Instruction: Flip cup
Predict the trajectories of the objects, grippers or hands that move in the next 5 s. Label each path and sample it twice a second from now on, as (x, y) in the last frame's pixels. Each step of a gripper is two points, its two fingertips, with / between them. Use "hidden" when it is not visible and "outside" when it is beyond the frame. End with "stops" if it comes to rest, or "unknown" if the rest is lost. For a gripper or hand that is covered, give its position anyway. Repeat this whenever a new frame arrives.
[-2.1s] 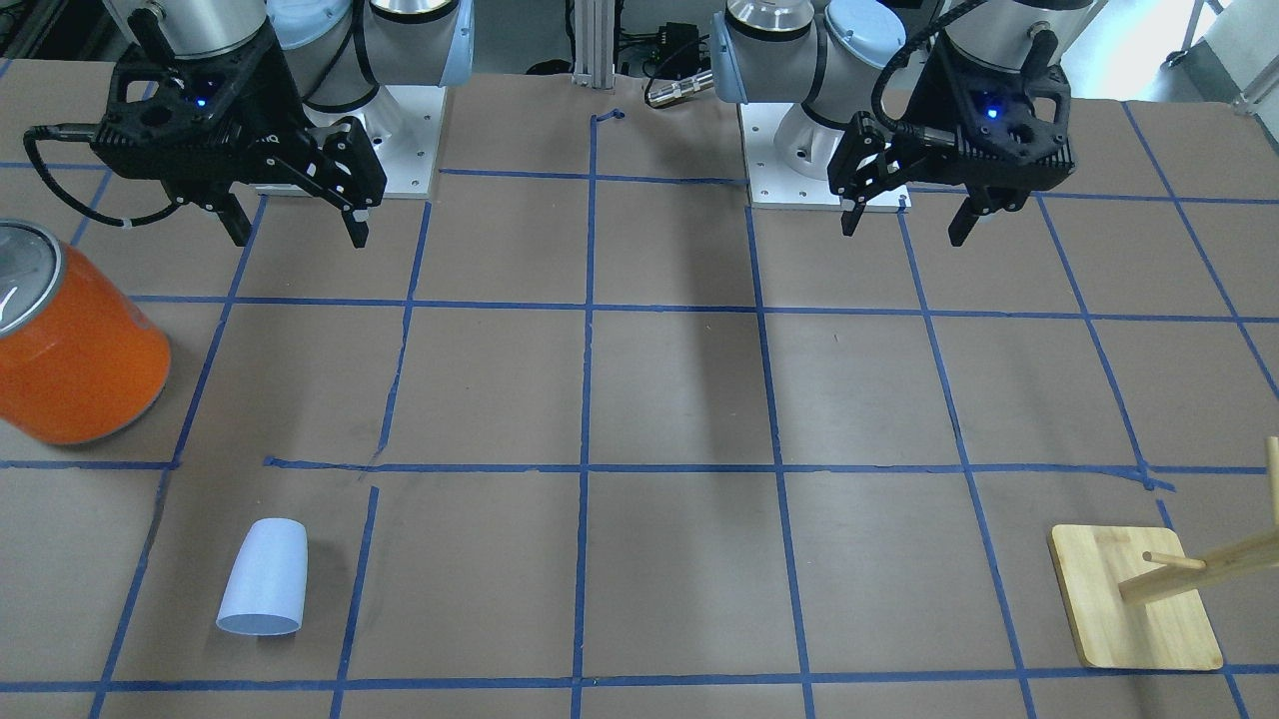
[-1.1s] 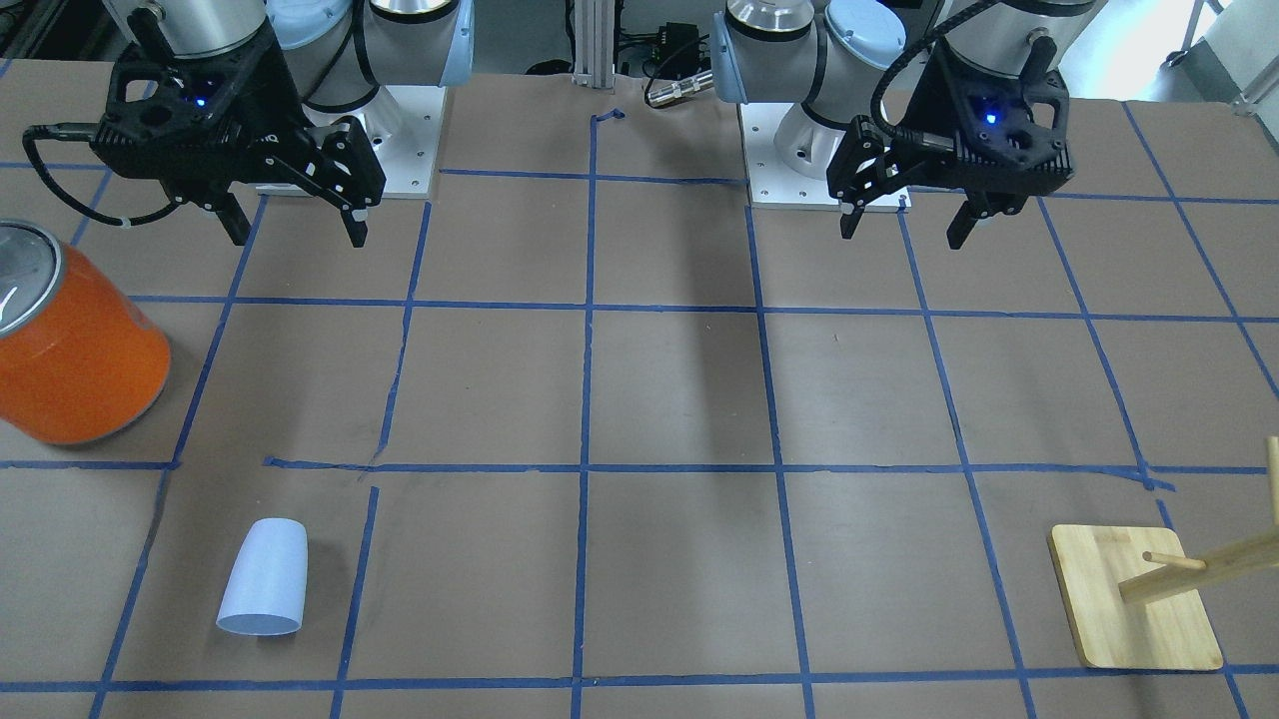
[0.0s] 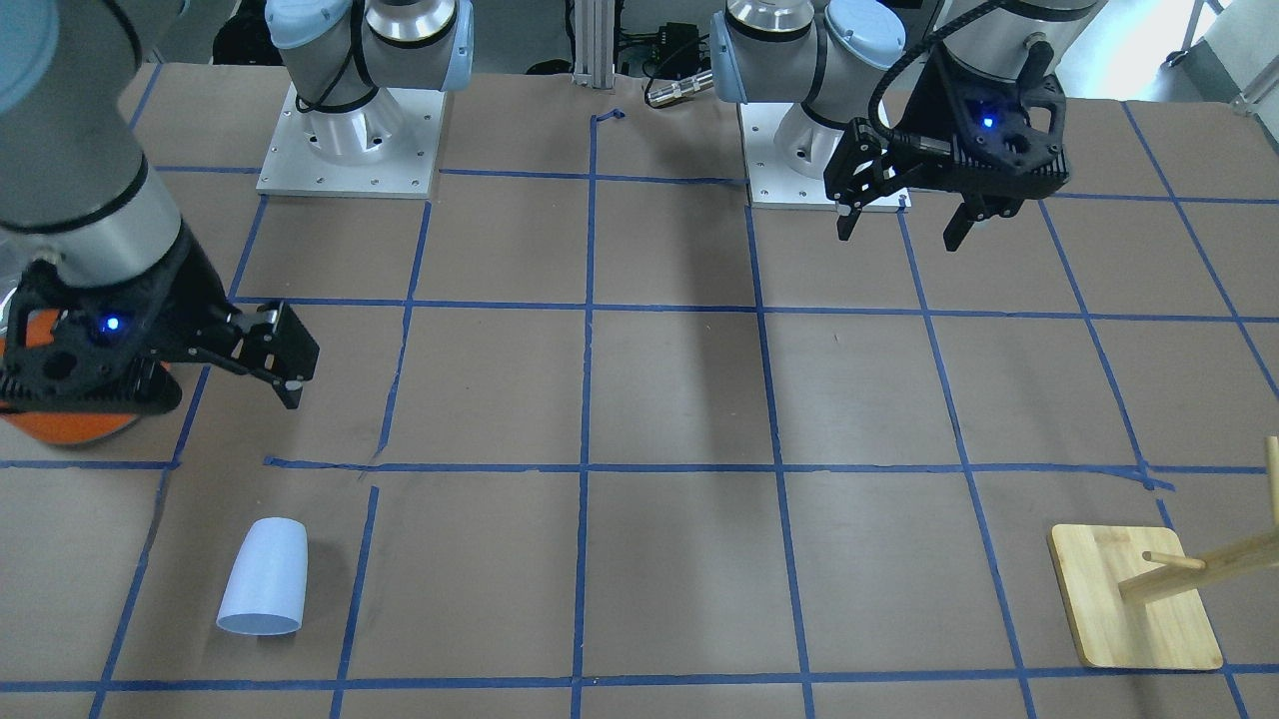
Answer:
light blue cup: (264, 577) (264, 577) (264, 577) (303, 574) (377, 568) (452, 562) (523, 546) (592, 520) (623, 504) (626, 498) (630, 496)
robot's right gripper: (293, 398)/(178, 397) (263, 541)/(160, 552) (294, 586)/(203, 598) (312, 590)/(228, 604) (315, 593)/(242, 606) (421, 562)/(351, 598) (587, 495)/(545, 549) (638, 488)/(634, 546) (641, 475)/(649, 530) (640, 467)/(649, 523) (644, 454)/(656, 517)

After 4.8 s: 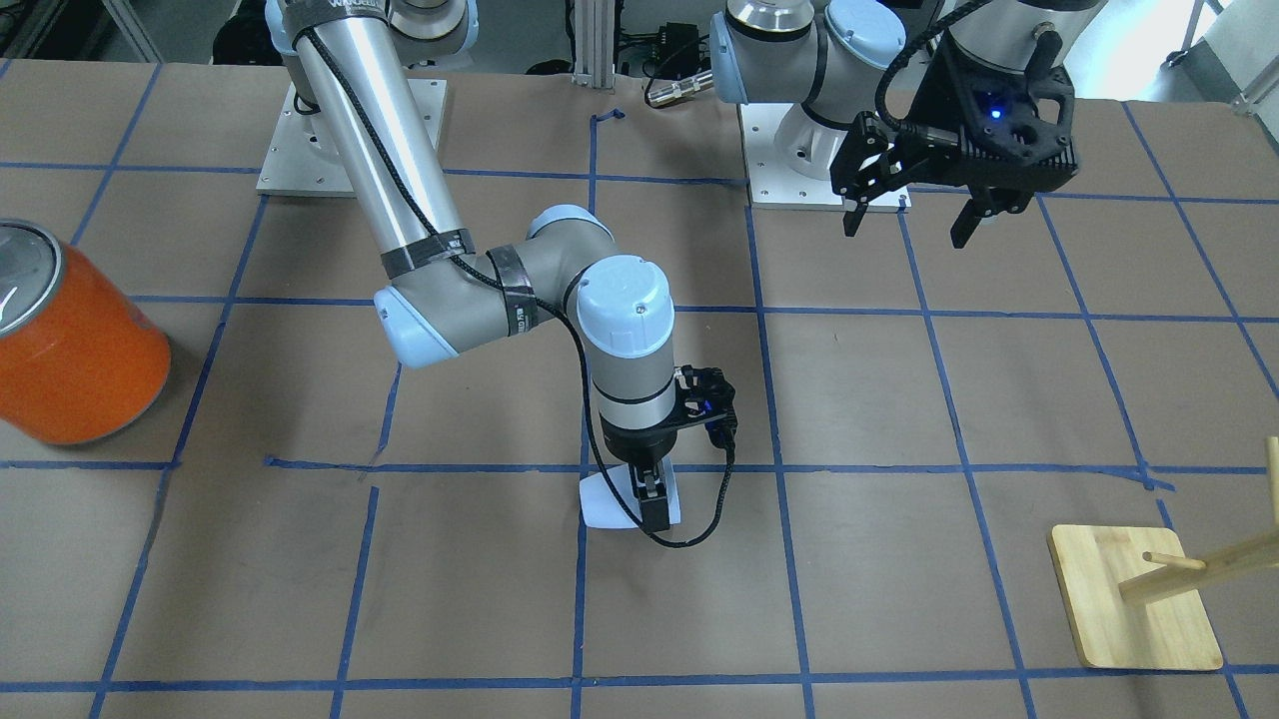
light blue cup: (630, 497) (630, 494) (630, 493) (630, 493) (630, 493) (630, 493) (630, 493) (630, 493) (628, 493) (634, 494) (685, 502)
robot's left gripper: (949, 243)/(851, 232) (953, 236)/(854, 225) (915, 234)/(822, 214) (870, 316)/(796, 288) (802, 436)/(747, 411) (735, 476)/(695, 455) (673, 475)/(641, 461) (647, 484)/(615, 481) (627, 490)/(614, 491) (622, 497)/(620, 498) (667, 504)/(665, 505)
robot's right gripper: (642, 460)/(654, 523) (631, 429)/(640, 496) (528, 348)/(512, 421) (394, 267)/(323, 334) (373, 247)/(264, 280) (376, 227)/(270, 227) (377, 220)/(273, 217) stops

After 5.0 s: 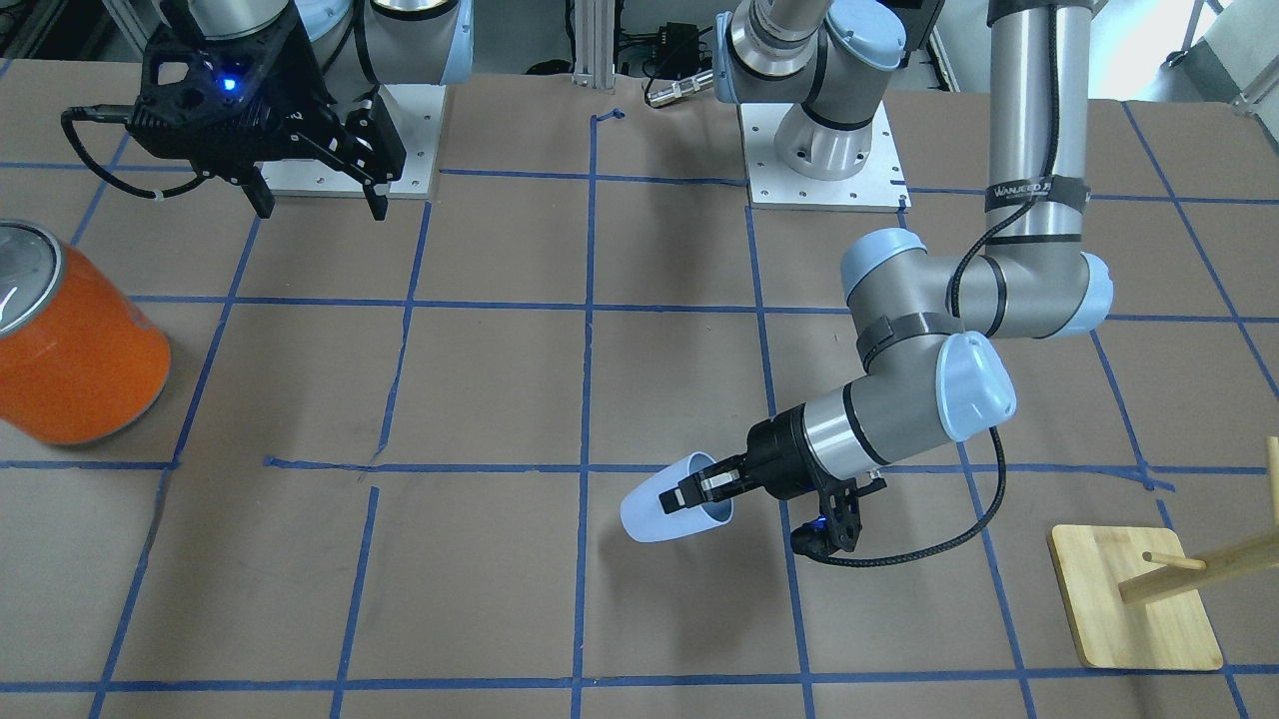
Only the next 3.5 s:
light blue cup: (675, 499) (777, 532) (879, 564) (929, 587) (933, 601) stops
robot's left gripper: (661, 504)/(658, 505) (772, 500)/(768, 501) (895, 536)/(890, 536) (908, 596)/(903, 596) (898, 596)/(893, 595) (909, 586)/(873, 580) (932, 568)/(861, 555) (914, 451)/(832, 441)

